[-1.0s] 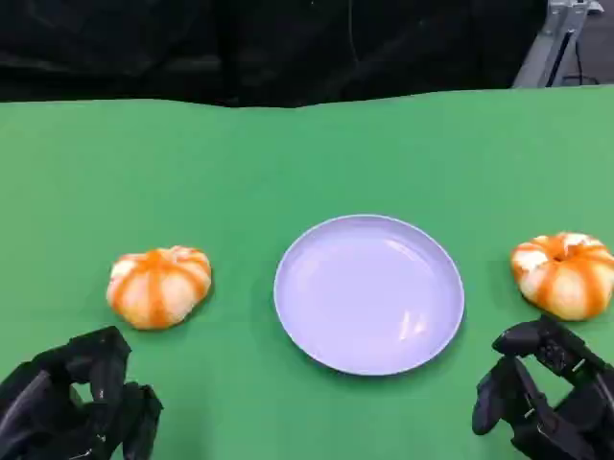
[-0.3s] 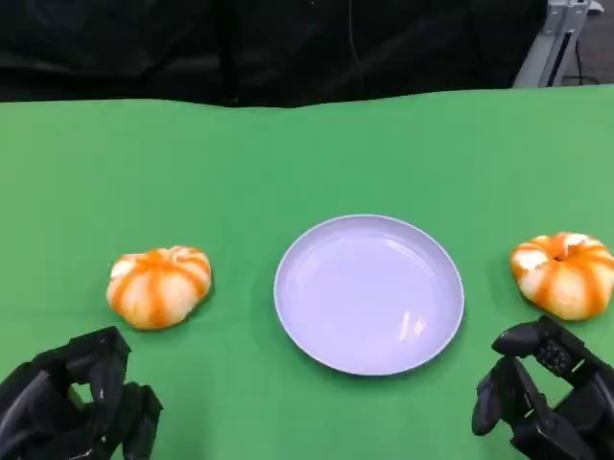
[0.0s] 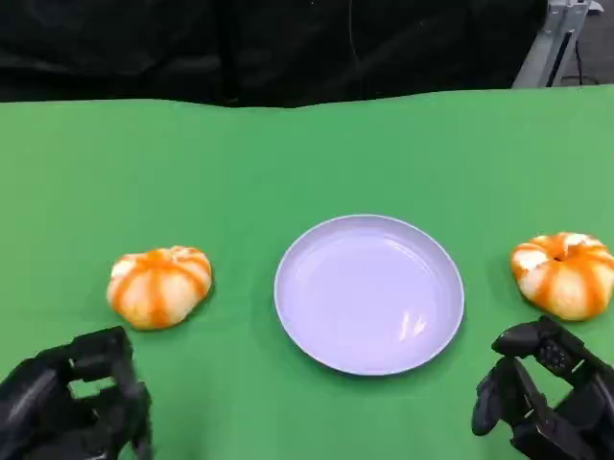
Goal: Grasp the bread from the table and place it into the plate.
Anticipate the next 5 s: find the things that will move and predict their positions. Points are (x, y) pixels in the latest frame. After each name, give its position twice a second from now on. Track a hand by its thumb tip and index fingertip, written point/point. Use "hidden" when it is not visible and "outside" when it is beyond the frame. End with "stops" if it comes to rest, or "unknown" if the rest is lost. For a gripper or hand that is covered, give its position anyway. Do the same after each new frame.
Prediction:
orange-striped bread roll: (159, 287) (159, 287) (159, 287) (159, 287) (161, 287) (164, 288) (168, 287) (179, 269) (229, 234) (319, 248) (371, 304)
left robot hand: (142, 406)/(129, 391) (182, 350)/(194, 261) (201, 318)/(215, 214) (191, 313)/(195, 221) (175, 315)/(174, 243) (176, 315)/(181, 251) (181, 313)/(188, 254) (196, 293)/(196, 239) (247, 262)/(241, 203) (330, 277)/(333, 215) (377, 335)/(389, 274)

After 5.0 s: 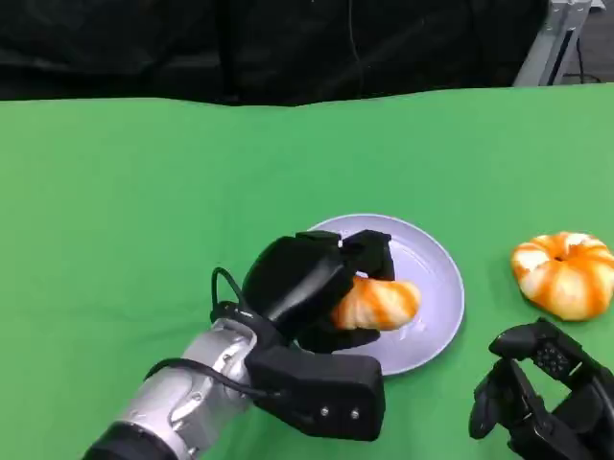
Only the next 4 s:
orange-striped bread roll: (370, 305) (375, 287) (366, 316) stops
left robot hand: (377, 334)/(388, 275) (370, 350)/(405, 264) (367, 354)/(391, 242) (375, 310)/(387, 236) (276, 353)/(290, 335) (212, 410)/(181, 396) (176, 433)/(135, 421) (176, 427)/(135, 414) (183, 419)/(140, 406)

